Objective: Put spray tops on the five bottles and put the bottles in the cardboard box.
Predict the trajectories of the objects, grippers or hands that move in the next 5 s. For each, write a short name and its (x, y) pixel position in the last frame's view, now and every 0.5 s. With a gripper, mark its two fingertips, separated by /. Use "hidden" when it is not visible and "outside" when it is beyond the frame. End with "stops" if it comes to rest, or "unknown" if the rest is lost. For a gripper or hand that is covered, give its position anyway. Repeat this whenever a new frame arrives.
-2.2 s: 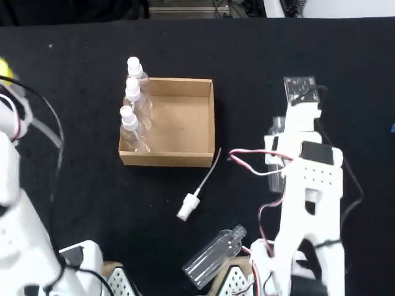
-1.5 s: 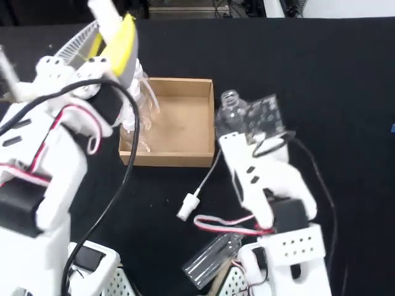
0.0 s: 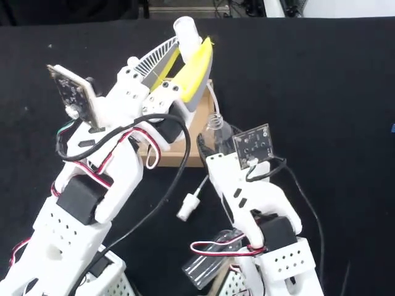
clear plastic bottle: (220, 144) (220, 144) (220, 144) (220, 144) (220, 144) (221, 128) (235, 110) (300, 103) (295, 105) (316, 114) (315, 111)
white spray top with tube: (196, 57) (206, 66) (211, 75) (213, 88) (214, 114) (218, 97) (238, 81) (312, 74) (304, 77) (331, 89) (331, 87)
left gripper: (177, 37)/(209, 38) (194, 44)/(221, 49) (201, 56)/(226, 62) (203, 62)/(233, 70) (200, 70)/(241, 84) (112, 33)/(160, 35) (49, 17)/(97, 8) (42, 12)/(90, 2) stops
right gripper: (199, 134)/(232, 126) (199, 134)/(232, 126) (199, 134)/(232, 126) (199, 134)/(232, 126) (199, 134)/(232, 126) (199, 109)/(233, 101) (216, 90)/(252, 85) (286, 88)/(323, 91) (281, 91)/(315, 95) (306, 97)/(337, 106) (305, 93)/(335, 103)

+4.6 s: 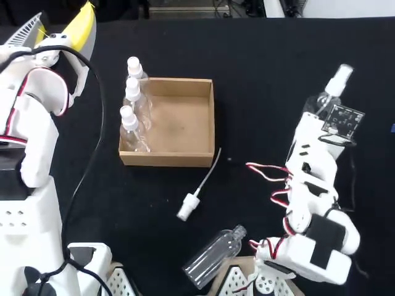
clear plastic bottle: (317, 115) (314, 110) (341, 131) (356, 145) (350, 146) (350, 152) (348, 153) (346, 154) (344, 155) stops
white spray top with tube: (332, 90) (330, 86) (359, 110) (374, 128) (369, 130) (369, 136) (366, 138) (362, 138) (359, 141) (354, 138) (357, 140)
right gripper: (308, 97)/(338, 107) (304, 92)/(335, 102) (334, 113)/(362, 127) (350, 128)/(376, 143) (344, 129)/(371, 144) (343, 133)/(369, 149) (341, 134)/(367, 150) (339, 135)/(364, 151) (337, 137)/(362, 153) (333, 134)/(359, 150) (337, 132)/(372, 155)

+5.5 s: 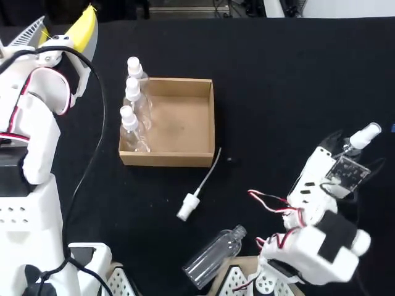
clear plastic bottle: (343, 157) (343, 157) (343, 157) (343, 157) (339, 153) (329, 141) (283, 110) (228, 86) (205, 88) (199, 93) (198, 98)
white spray top with tube: (359, 142) (359, 142) (359, 142) (359, 142) (354, 138) (345, 127) (297, 91) (238, 62) (211, 65) (203, 71) (202, 77)
left gripper: (44, 16)/(91, 5) (44, 16)/(91, 5) (44, 16)/(91, 5) (44, 16)/(91, 5) (44, 16)/(91, 5) (44, 16)/(91, 5) (27, 13)/(73, 2) (7, 38)/(46, 27) (16, 101)/(44, 88) (48, 135)/(75, 121) (62, 136)/(89, 123)
right gripper: (341, 130)/(384, 160) (343, 130)/(385, 158) (337, 132)/(379, 159) (334, 134)/(375, 160) (332, 132)/(364, 152) (324, 121)/(350, 137) (274, 90)/(306, 100) (215, 67)/(249, 69) (191, 69)/(221, 69) (184, 75)/(213, 73) (184, 83)/(212, 79)

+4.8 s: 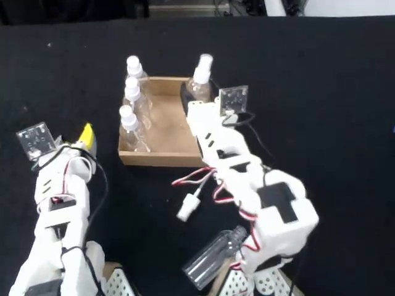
right gripper: (183, 82)/(211, 79) (186, 83)/(213, 80) (188, 84)/(215, 81) (186, 84)/(213, 81) (182, 86)/(209, 81) (182, 87)/(213, 80) (183, 90)/(224, 84) (185, 92)/(229, 84) (188, 94)/(234, 84) (218, 106)/(264, 100) (254, 133)/(290, 123)

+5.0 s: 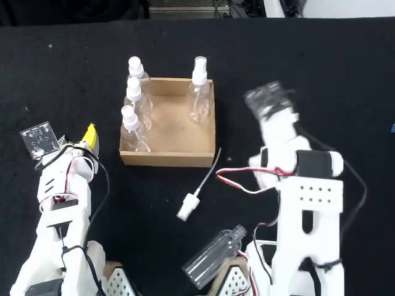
clear plastic bottle: (214, 257) (210, 258) (206, 258) (204, 259) (203, 259) (202, 259) (202, 261) (203, 263) (204, 264) (205, 268) (205, 268)
left gripper: (65, 136)/(92, 123) (63, 136)/(90, 124) (62, 136)/(89, 124) (55, 138)/(82, 125) (30, 147)/(55, 130) (8, 155)/(31, 134) (2, 160)/(23, 137) (4, 156)/(26, 134) (22, 134)/(47, 120) (64, 106)/(100, 101) (172, 183)/(185, 210)
right gripper: (254, 133)/(290, 123) (234, 171)/(253, 156) (215, 209)/(216, 189) (197, 242)/(187, 218) (188, 259)/(187, 229) (179, 272)/(186, 238) (175, 271)/(185, 237) (191, 239)/(205, 209) (259, 171)/(285, 148) (291, 172)/(323, 165) (345, 193)/(377, 192)

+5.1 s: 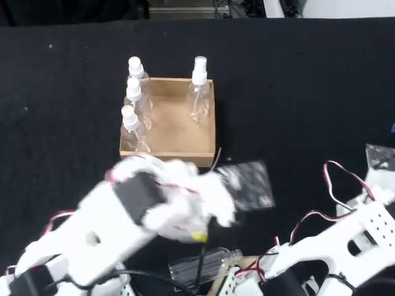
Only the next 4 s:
clear plastic bottle: (205, 268) (205, 268) (205, 268) (203, 268) (198, 262) (191, 246) (193, 186) (96, 86) hidden
left gripper: (196, 203)/(204, 239) (194, 225)/(201, 257) (192, 244)/(198, 276) (191, 255)/(195, 288) (185, 252)/(190, 280) (177, 237)/(181, 265) (173, 179)/(185, 206) (73, 104)/(105, 121) (0, 143)/(5, 130)
right gripper: (357, 199)/(389, 197) (361, 203)/(393, 200) (364, 206)/(394, 202) (364, 206)/(394, 202) (364, 206)/(394, 202) (364, 206)/(394, 202) (364, 206)/(394, 202) (318, 189)/(349, 179) (225, 176)/(253, 151)

